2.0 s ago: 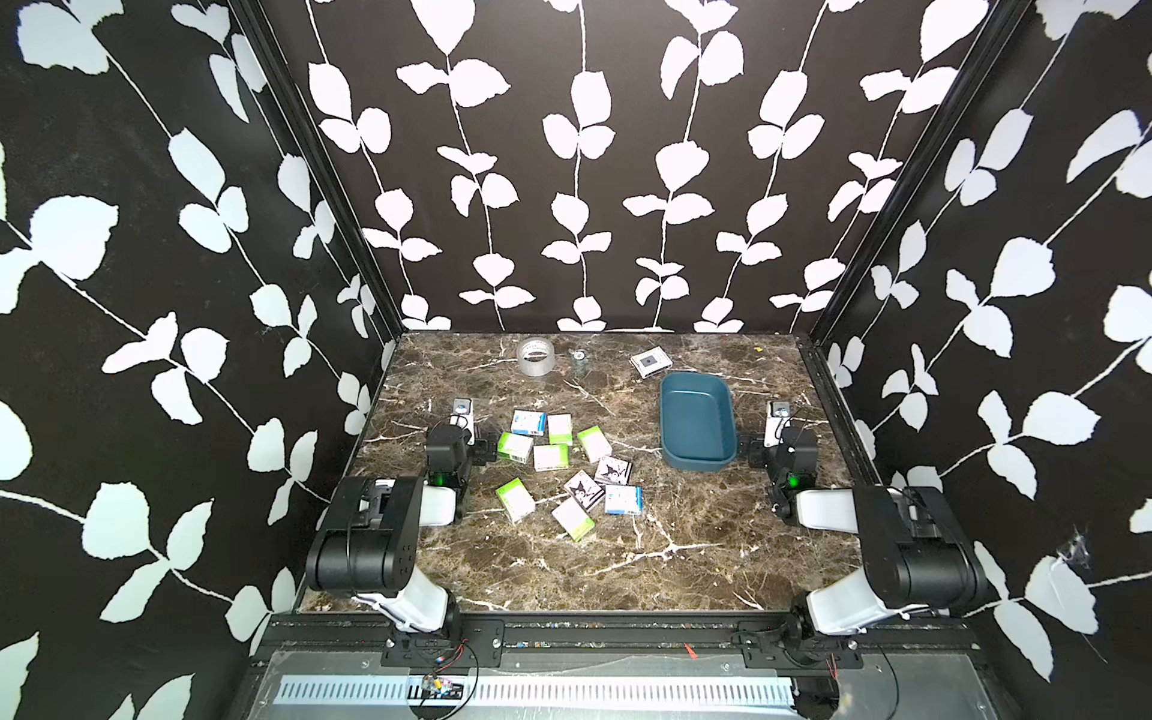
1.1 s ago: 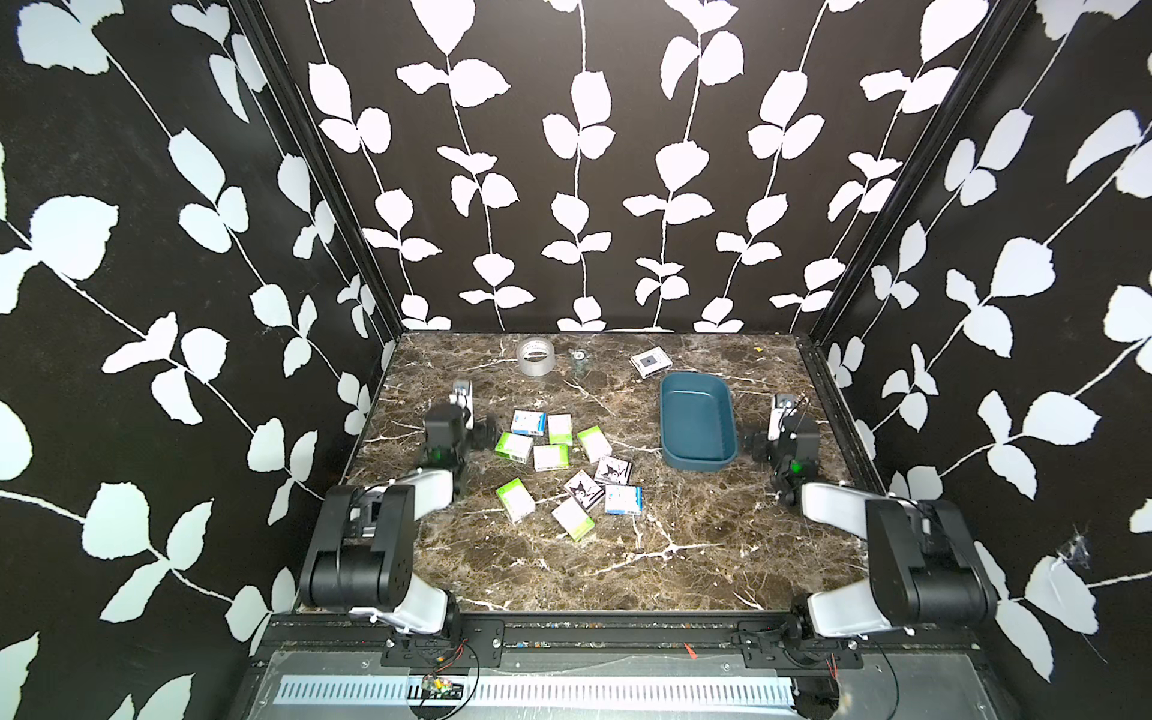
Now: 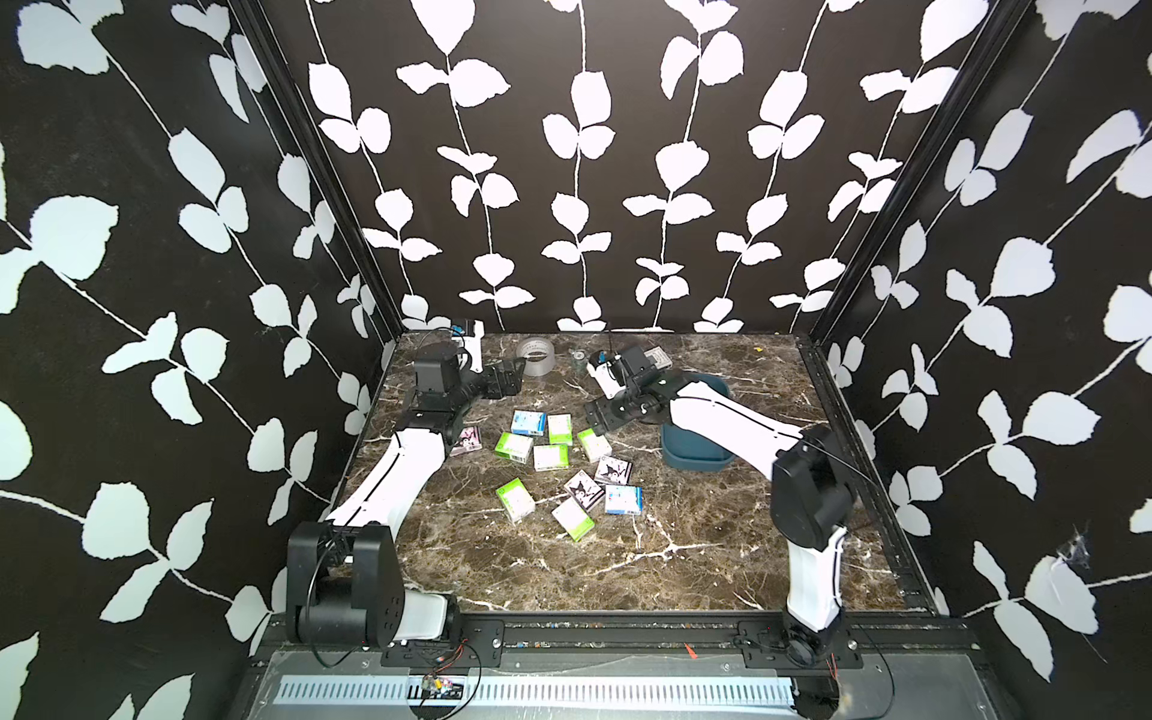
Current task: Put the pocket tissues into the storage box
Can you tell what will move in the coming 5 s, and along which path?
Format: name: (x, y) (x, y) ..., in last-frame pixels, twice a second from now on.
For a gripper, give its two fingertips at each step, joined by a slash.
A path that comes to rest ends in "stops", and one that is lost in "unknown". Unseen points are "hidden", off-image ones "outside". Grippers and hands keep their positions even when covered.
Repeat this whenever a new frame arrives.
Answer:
green and white tissue pack: (594, 443) (594, 443) (594, 443) (595, 442) (599, 438) (645, 397) (675, 388) (683, 408) stops
robot's left gripper: (486, 359)/(524, 360) (517, 365)/(546, 371) (517, 369)/(547, 376) (517, 369)/(547, 375) (516, 364)/(546, 372) (516, 360)/(546, 367) (531, 358)/(561, 369) (541, 362)/(571, 372) stops
robot's right gripper: (587, 419)/(619, 403) (580, 442)/(607, 432) (584, 450)/(609, 441) (591, 448)/(609, 441) (594, 443)/(607, 439) (622, 390)/(634, 389) (686, 393)/(699, 394) (679, 413)/(691, 415) (673, 405)/(687, 407) (668, 404)/(685, 406) (662, 403)/(687, 407)

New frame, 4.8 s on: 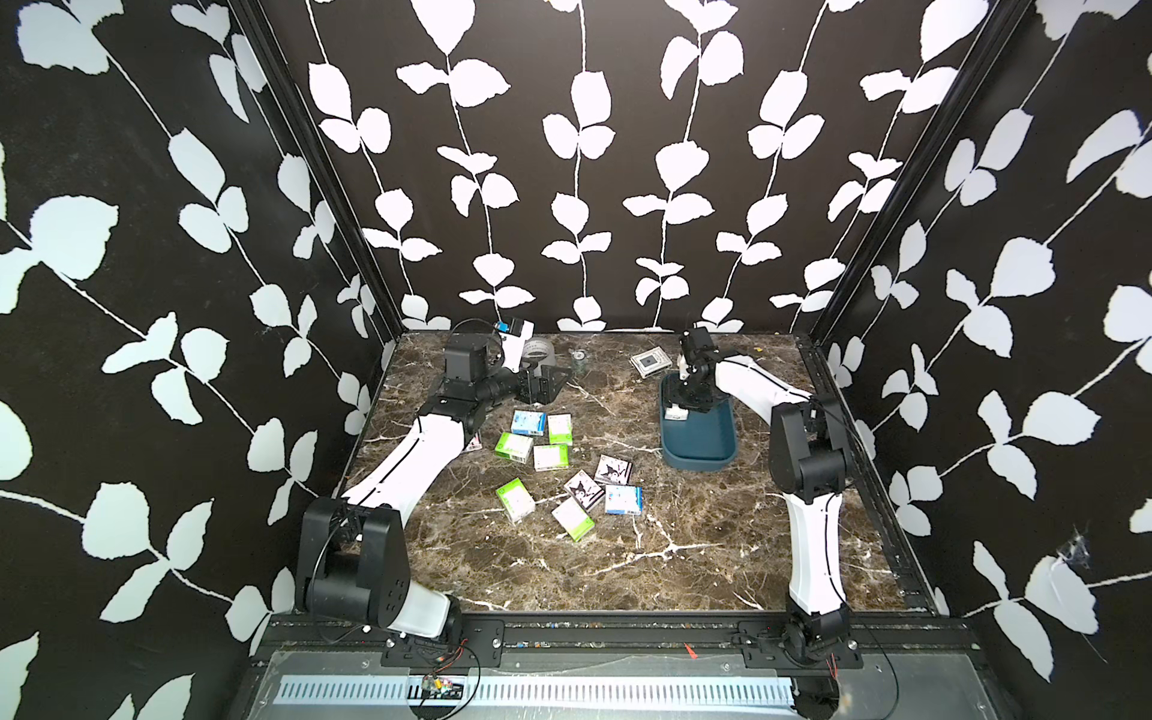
pink and black tissue pack: (612, 470) (612, 470) (612, 470) (612, 470) (610, 470) (609, 470) (621, 450) (641, 417) (672, 388) (697, 398) (698, 406)
robot's right gripper: (663, 403)/(686, 407) (667, 401)/(692, 407) (652, 389)/(682, 383) (611, 464)/(634, 443) (607, 485)/(627, 464) (607, 483)/(626, 461) (603, 479)/(618, 461) (603, 458)/(616, 448) (670, 385)/(688, 384) (694, 408)/(712, 410) (690, 406)/(708, 408)

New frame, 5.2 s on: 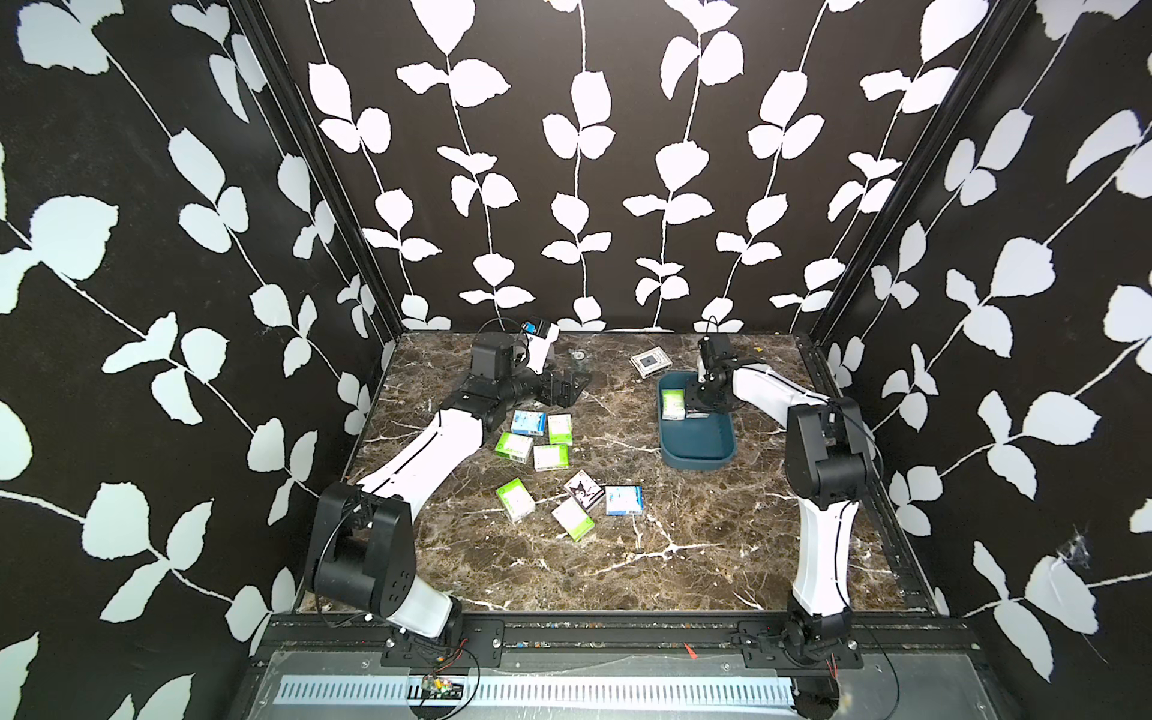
pink and black tissue pack: (583, 490) (583, 490) (583, 490) (583, 490) (583, 490) (583, 490) (582, 490) (580, 490) (607, 439) (665, 399) (680, 395)
robot's left gripper: (560, 363)/(591, 377) (560, 363)/(591, 377) (560, 363)/(591, 377) (561, 356)/(592, 368) (528, 359)/(558, 363) (524, 359)/(554, 363) (524, 359)/(554, 363) (524, 359)/(555, 363) (528, 359)/(559, 365) (548, 357)/(579, 367) (549, 358)/(580, 368)
robot's right gripper: (687, 403)/(706, 405) (684, 399)/(709, 402) (699, 392)/(717, 393) (631, 421)/(651, 412) (587, 465)/(607, 449) (582, 491)/(602, 475) (581, 496)/(593, 486) (584, 487)/(585, 487) (613, 438)/(614, 437) (681, 390)/(682, 390) (685, 399)/(686, 399)

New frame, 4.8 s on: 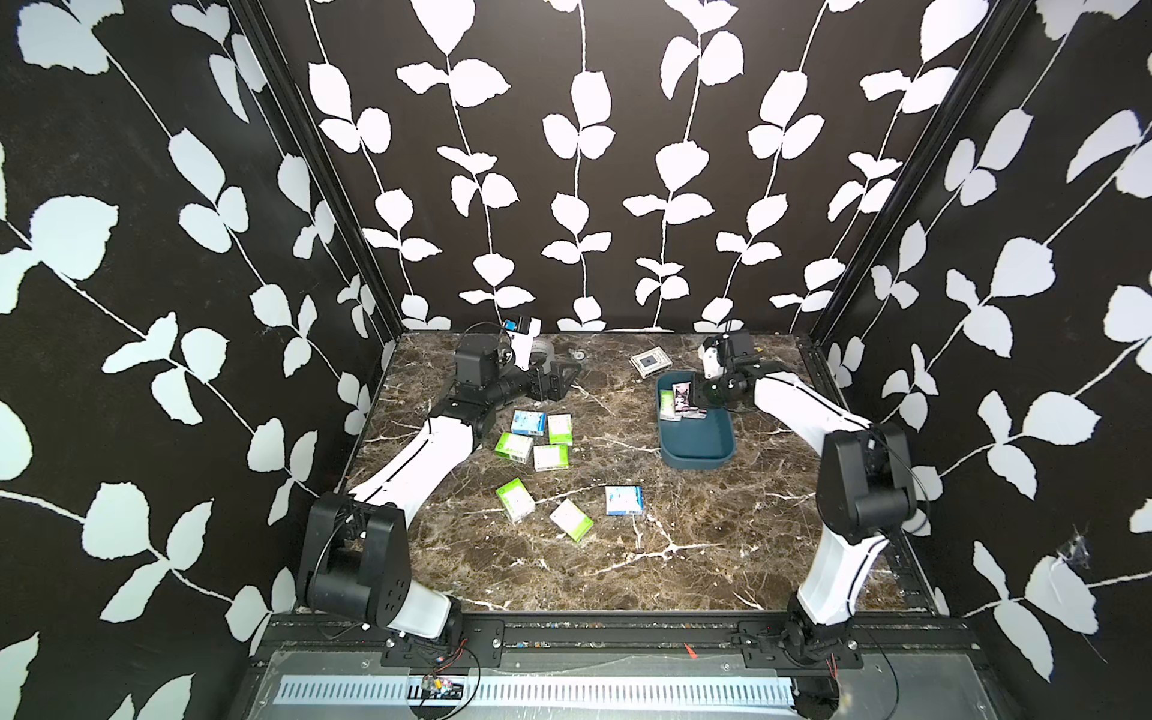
blue and white tissue pack: (623, 500) (623, 500) (623, 500) (623, 500) (623, 500) (623, 500) (623, 500) (623, 500) (625, 501) (626, 506) (632, 474)
robot's right gripper: (690, 397)/(691, 397) (682, 392)/(683, 392) (675, 392)/(676, 392) (667, 393)/(673, 394) (663, 390)/(683, 392) (626, 409)/(647, 396) (615, 493)/(630, 474) (611, 496)/(626, 477) (614, 503)/(627, 485) (621, 502)/(623, 500) (621, 488)/(623, 486)

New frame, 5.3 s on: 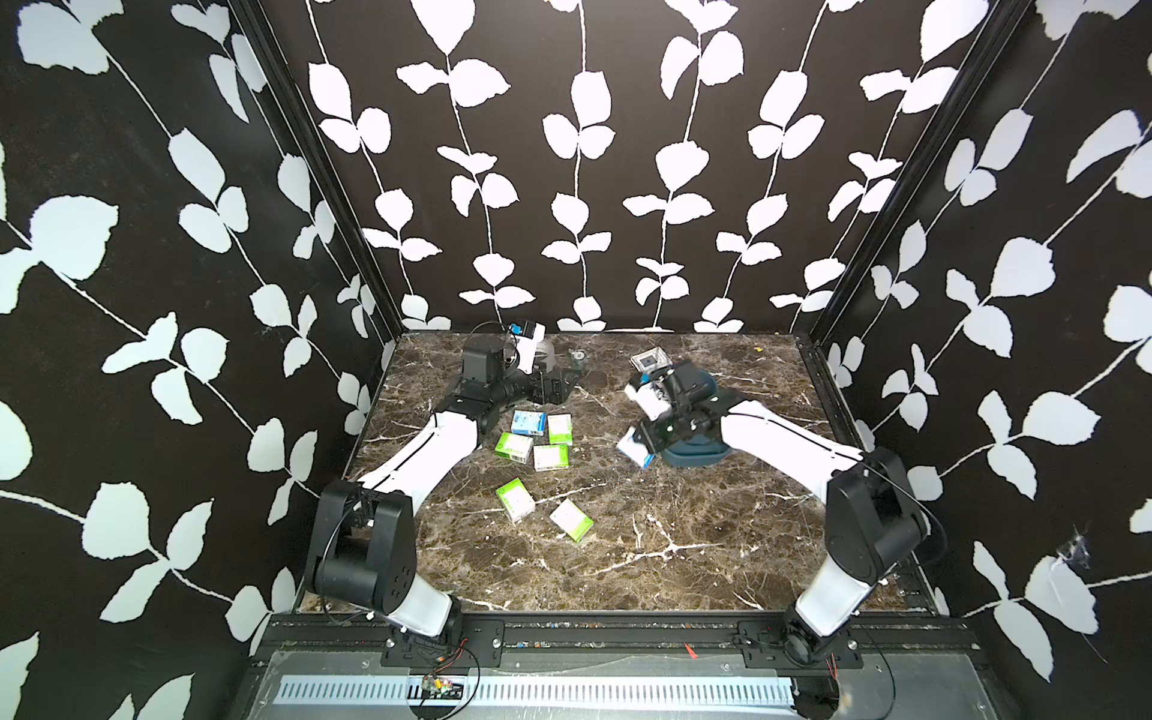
blue and white tissue pack: (635, 448) (687, 402) (698, 398) (690, 391) stops
robot's left gripper: (550, 365)/(581, 374) (591, 366)/(619, 377) (615, 376)/(642, 390) (615, 376)/(642, 390) (615, 377)/(642, 391) (614, 379)/(641, 393) (572, 366)/(602, 376) (525, 371)/(558, 376) (516, 377)/(550, 381) stops
robot's right gripper: (635, 438)/(638, 437) (691, 391)/(693, 390) (702, 389)/(703, 389) (691, 381)/(693, 381) (682, 380)/(689, 382) (676, 378)/(696, 383) (655, 370)/(682, 368) (581, 464)/(602, 447) (572, 516)/(590, 497) (571, 525)/(585, 507) (573, 517)/(575, 515)

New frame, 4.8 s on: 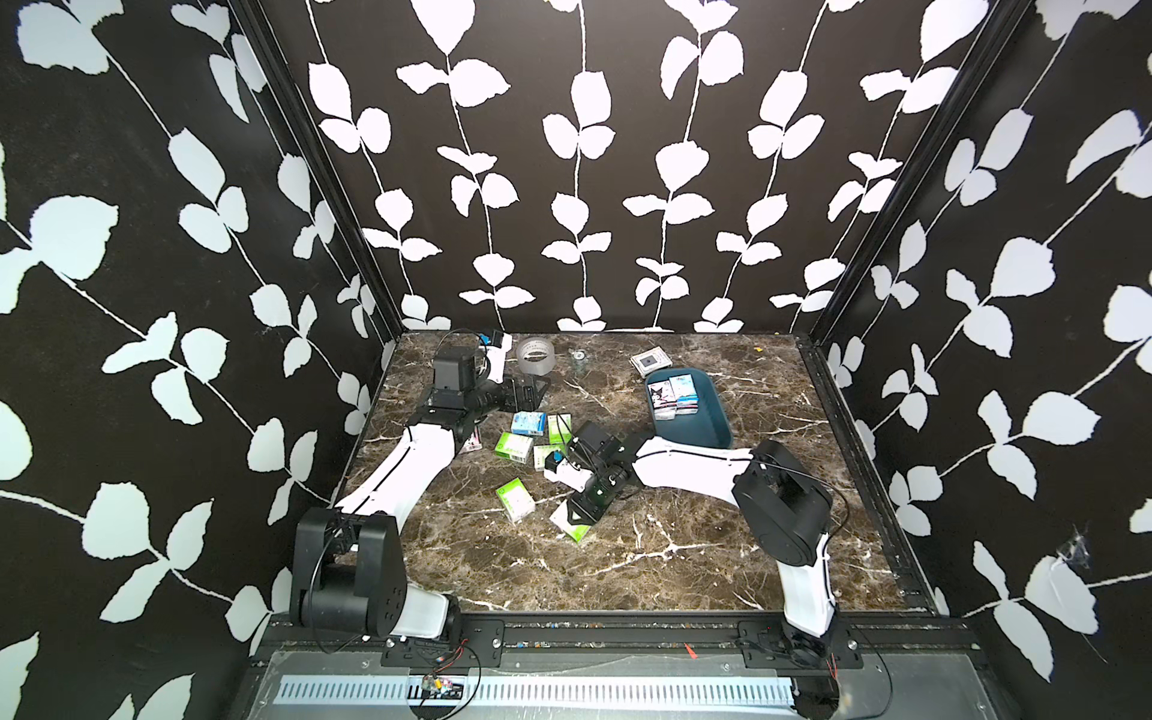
green and white tissue pack: (572, 520) (569, 517) (626, 467) (688, 414) (681, 429) (674, 432) (669, 429) stops
robot's left gripper: (516, 376)/(549, 381) (515, 375)/(549, 380) (519, 368)/(554, 374) (572, 380)/(600, 390) (594, 390)/(622, 400) (595, 387)/(622, 398) (595, 385)/(622, 396) (595, 385)/(622, 396) (595, 385)/(622, 396) (594, 384)/(622, 396) (574, 371)/(603, 380)
robot's right gripper: (572, 522)/(579, 513) (574, 512)/(575, 510) (623, 424)/(624, 423) (695, 411)/(696, 411) (690, 432)/(691, 432) (682, 430)/(682, 430) (676, 427)/(677, 427) (671, 425)/(671, 425) (665, 424)/(675, 425) (663, 422)/(684, 425) (644, 401)/(668, 398)

